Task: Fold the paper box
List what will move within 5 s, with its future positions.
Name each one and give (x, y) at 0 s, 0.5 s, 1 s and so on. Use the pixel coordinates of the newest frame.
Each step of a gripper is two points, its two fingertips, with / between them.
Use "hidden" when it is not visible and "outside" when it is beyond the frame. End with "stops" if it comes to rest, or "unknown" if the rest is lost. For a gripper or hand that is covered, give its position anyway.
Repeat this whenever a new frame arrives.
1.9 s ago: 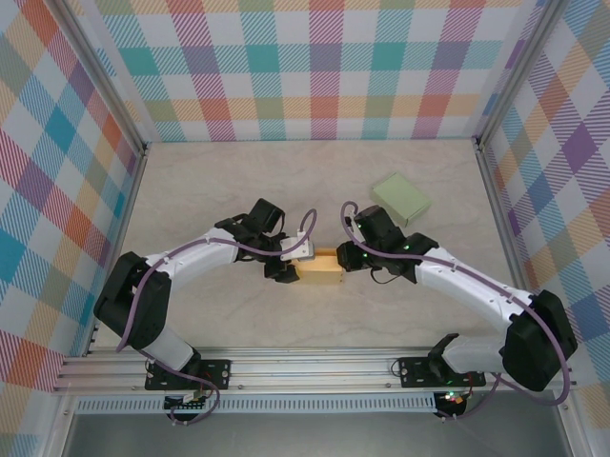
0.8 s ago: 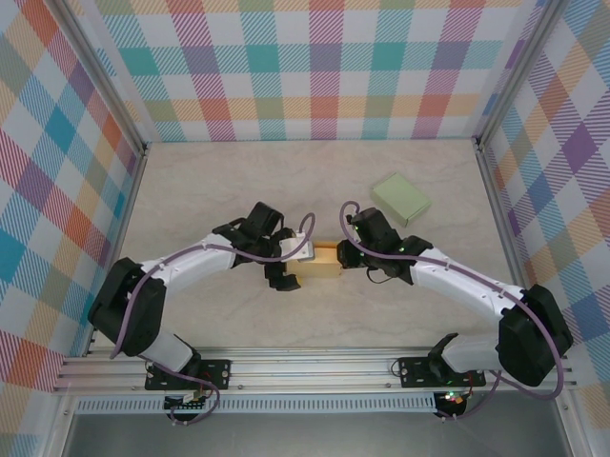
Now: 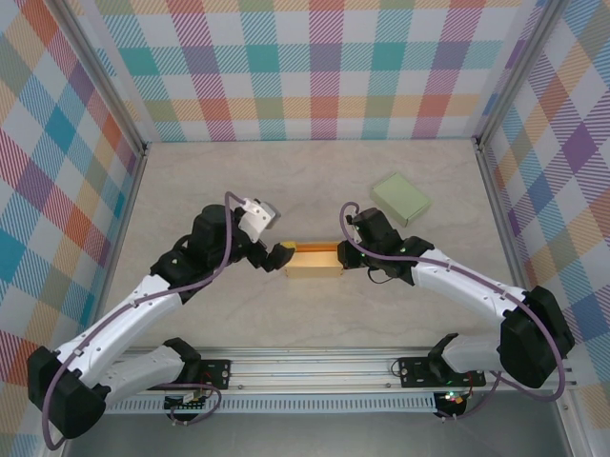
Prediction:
robot's left gripper: (267, 217)/(293, 243) (259, 234)/(278, 244) (272, 249)/(285, 255) (278, 247)/(284, 250) (284, 246)/(286, 247) (286, 244)/(288, 244) (284, 246)/(286, 246) (286, 245)/(286, 245) (285, 244)/(287, 244) (267, 234)/(282, 239) (285, 236)/(299, 270)

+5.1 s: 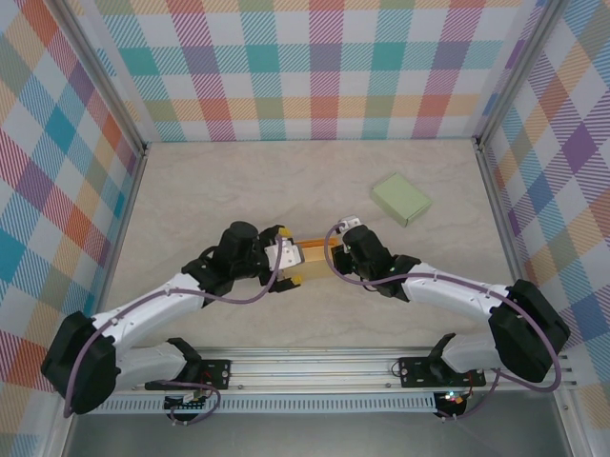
robot's left gripper: (290, 237)/(300, 273) (298, 236)/(303, 269) (298, 243)/(301, 265) (299, 242)/(302, 262) (297, 242)/(300, 263) (296, 242)/(299, 263) (295, 241)/(300, 262) (293, 237)/(300, 263) (279, 213)/(304, 240) (259, 236)/(289, 240) (269, 245)/(290, 246)
robot's right gripper: (335, 250)/(338, 249) (335, 250)/(338, 249) (335, 251)/(338, 250) (336, 253)/(349, 249) (337, 231)/(357, 231) (329, 238)/(348, 239) (332, 242)/(347, 244) (330, 244)/(343, 246) stops

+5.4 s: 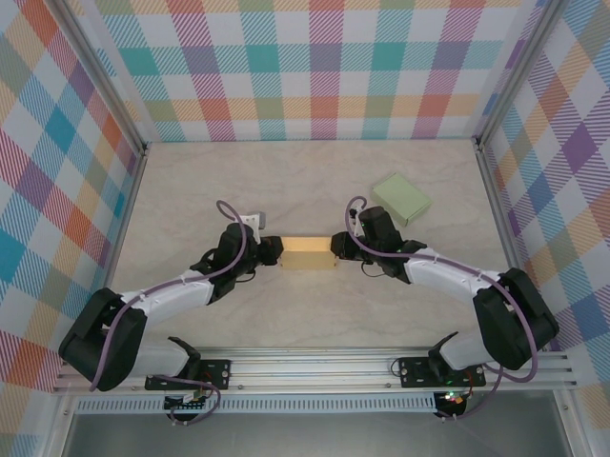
orange paper box: (308, 253) (307, 254) (308, 254) (310, 253) (312, 247) (320, 232) (322, 225) stops
robot's left gripper: (279, 242)/(281, 242) (265, 238)/(291, 241) (288, 230)/(302, 260) (300, 239)/(304, 265) (302, 238)/(303, 254) (313, 218)/(313, 234) (312, 212)/(310, 244) (292, 207)/(301, 243) (218, 219)/(251, 235) (184, 238)/(221, 240) (187, 238)/(222, 237)
robot's right gripper: (332, 244)/(336, 245) (333, 243)/(336, 244) (332, 244)/(336, 244) (332, 244)/(336, 245) (338, 250)/(354, 251) (366, 252)/(399, 255) (377, 253)/(410, 256) (376, 248)/(411, 251) (378, 248)/(414, 244) (379, 246)/(415, 237) (396, 231)/(430, 227)

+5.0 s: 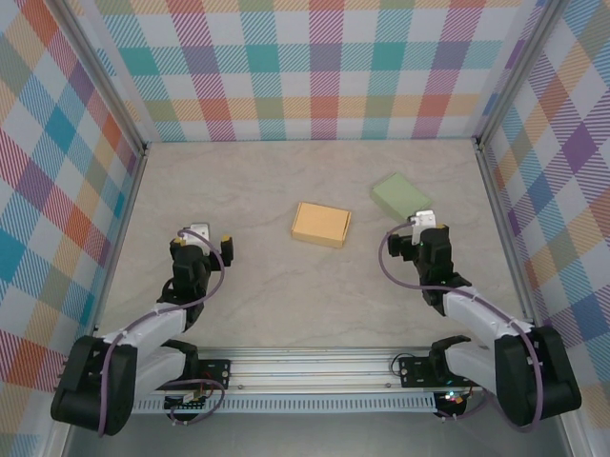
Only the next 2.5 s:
robot's left gripper: (187, 238)/(222, 237) (202, 234)/(235, 238) (203, 225)/(235, 227) (197, 225)/(229, 225) stops
robot's right gripper: (396, 231)/(431, 227) (406, 223)/(440, 221) (396, 226)/(428, 221) (394, 228)/(424, 223) (400, 216)/(431, 214) (400, 217)/(431, 215)

